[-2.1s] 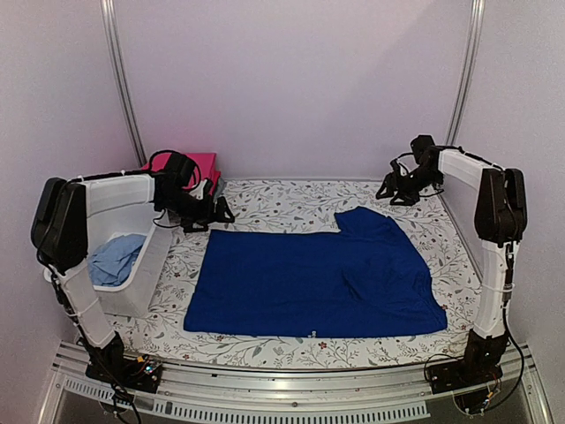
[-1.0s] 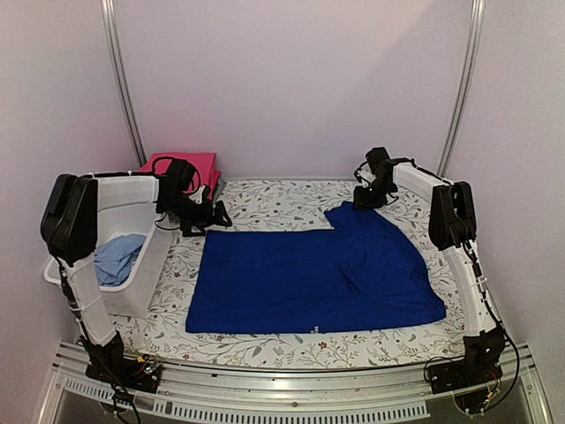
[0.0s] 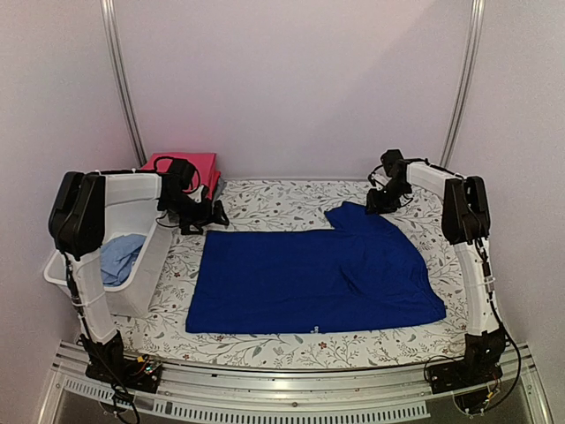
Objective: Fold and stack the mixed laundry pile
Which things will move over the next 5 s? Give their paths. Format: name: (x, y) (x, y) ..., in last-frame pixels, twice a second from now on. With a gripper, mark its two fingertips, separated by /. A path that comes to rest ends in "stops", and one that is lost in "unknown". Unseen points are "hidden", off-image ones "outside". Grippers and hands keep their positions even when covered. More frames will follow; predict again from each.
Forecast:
dark blue printed T-shirt: (318, 277) (318, 277) (318, 277) (318, 277) (319, 276) (318, 275) (318, 280) (317, 290) (317, 292) (317, 290) (317, 295)
robot's left gripper: (203, 232)/(228, 223) (205, 232)/(224, 227) (204, 233)/(218, 231) (211, 231)/(215, 231) (214, 228)/(214, 228) (208, 226)/(208, 226) (201, 235)/(202, 235) (196, 252)/(196, 252) (195, 272)/(196, 272) (195, 251)/(195, 251) (197, 281)/(197, 281)
robot's right gripper: (365, 213)/(376, 213) (370, 214)/(371, 214) (372, 214)/(372, 214) (373, 213)/(373, 213) (373, 205)/(374, 205) (380, 201)/(381, 201) (391, 211)/(392, 211) (403, 239)/(403, 239) (402, 262)/(403, 263) (405, 246)/(405, 247) (403, 283)/(403, 283)

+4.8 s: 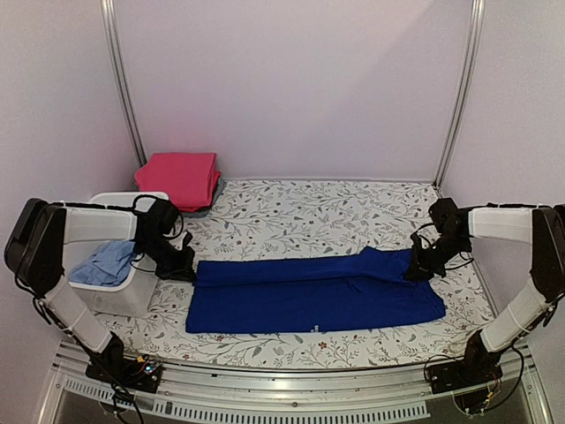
robot's left gripper: (195, 279)/(195, 279) (199, 279)/(199, 279) (196, 267)/(197, 267) (191, 273)/(204, 271) (218, 230)/(236, 229) (224, 233)/(242, 231) stops
robot's right gripper: (404, 279)/(405, 279) (401, 280)/(401, 280) (407, 260)/(407, 261) (401, 282)/(409, 285) (394, 237)/(405, 242) (382, 252)/(396, 256) (382, 258)/(393, 261) (389, 257)/(390, 257) (372, 283)/(372, 283) (363, 280)/(372, 282) (347, 285)/(358, 287)

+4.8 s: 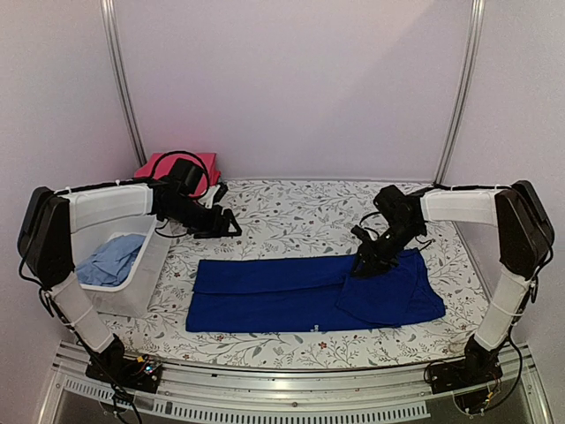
robot's left gripper: (222, 235)/(241, 233) (222, 235)/(241, 234) (222, 236)/(242, 235) (224, 240)/(243, 239) (225, 240)/(244, 240) (226, 243)/(244, 243) (224, 243)/(243, 242) (226, 240)/(245, 240) (224, 242)/(243, 241) (226, 244)/(245, 244) (229, 246)/(248, 247)
robot's right gripper: (350, 276)/(358, 278) (348, 287)/(358, 288) (387, 311)/(401, 315) (395, 319)/(410, 329) (393, 318)/(406, 328) (397, 329)/(398, 330) (410, 339)/(411, 339) (402, 309)/(402, 310) (385, 284)/(385, 285) (380, 262)/(402, 275) (371, 297)/(389, 306)

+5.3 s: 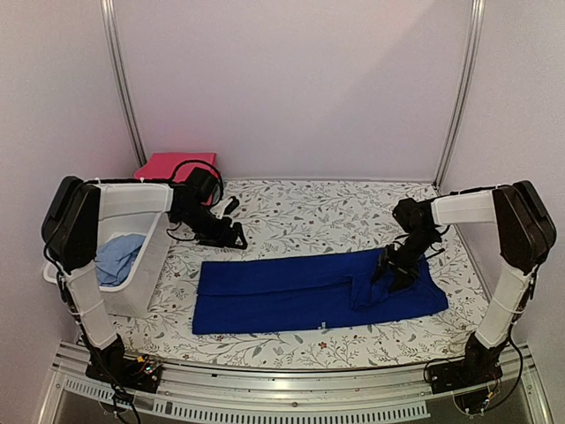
dark blue printed T-shirt: (318, 291) (306, 264) (306, 265) (314, 283) (318, 292) (317, 284) (316, 275) (315, 269) (316, 267) (320, 261) (320, 261)
robot's left gripper: (225, 246)/(246, 247) (229, 247)/(247, 250) (247, 273)/(254, 278) (278, 317)/(282, 322) (258, 257)/(274, 261) (226, 240)/(245, 240) (240, 251)/(258, 251) (275, 266)/(285, 269) (288, 278)/(294, 280) (281, 258)/(299, 264) (260, 229)/(290, 233)
robot's right gripper: (373, 280)/(390, 289) (347, 199)/(365, 203) (357, 206)/(377, 210) (367, 226)/(386, 230) (370, 251)/(374, 252) (355, 228)/(356, 228) (340, 208)/(351, 208) (337, 212)/(344, 214) (335, 246)/(342, 247) (337, 222)/(348, 223) (367, 173)/(390, 180)

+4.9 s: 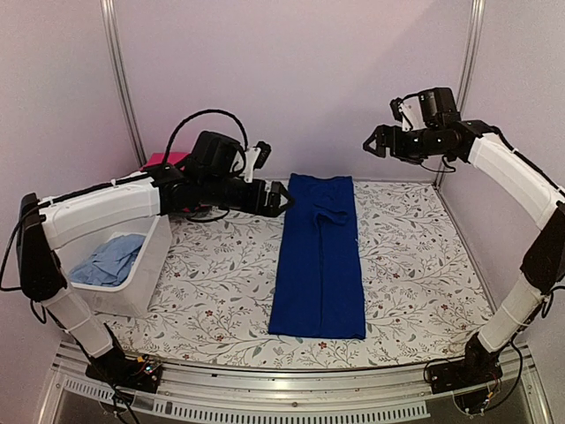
dark blue printed T-shirt: (320, 261) (320, 261) (320, 261) (320, 261) (320, 262) (321, 257) (321, 243) (320, 231) (320, 226) stops
robot's left gripper: (263, 200)/(293, 204) (250, 318)/(269, 318) (260, 331)/(269, 329) (269, 333)/(276, 331) (276, 336)/(277, 336) (293, 311)/(293, 311) (296, 268)/(296, 268) (291, 227)/(292, 227) (290, 213)/(290, 213) (285, 215)/(291, 213) (276, 212)/(288, 207)
robot's right gripper: (364, 149)/(390, 155) (369, 298)/(386, 305) (366, 326)/(377, 331) (358, 333)/(368, 337) (362, 336)/(363, 336) (356, 315)/(356, 315) (353, 269)/(353, 269) (354, 233)/(355, 233) (354, 218)/(355, 218) (347, 218)/(355, 223) (349, 202)/(363, 214)

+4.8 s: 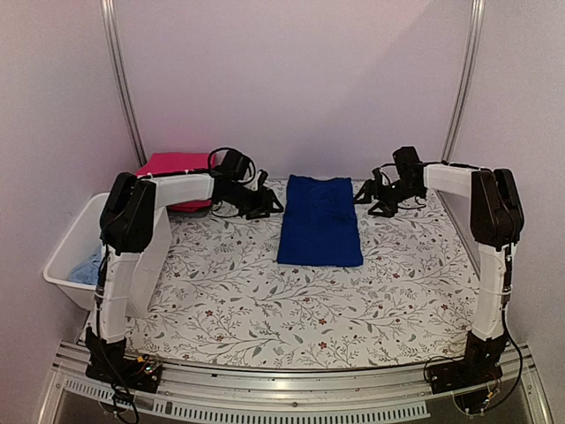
dark blue printed T-shirt: (320, 223) (320, 223) (320, 224) (320, 224) (320, 224) (318, 231) (318, 255) (320, 259) (320, 248) (319, 250) (314, 281)
robot's left gripper: (270, 215)/(283, 210) (307, 244)/(315, 239) (281, 263)/(288, 256) (268, 259)/(274, 256) (277, 262)/(281, 261) (280, 265)/(280, 265) (272, 301)/(272, 301) (273, 271)/(273, 271) (275, 230)/(275, 230) (277, 250)/(277, 250) (268, 262)/(268, 262)
robot's right gripper: (352, 203)/(368, 213) (318, 241)/(329, 255) (339, 258)/(347, 273) (361, 251)/(369, 258) (356, 265)/(363, 269) (360, 269)/(360, 269) (364, 301)/(365, 301) (367, 273)/(367, 273) (362, 231)/(362, 232) (351, 251)/(351, 251) (358, 268)/(358, 269)

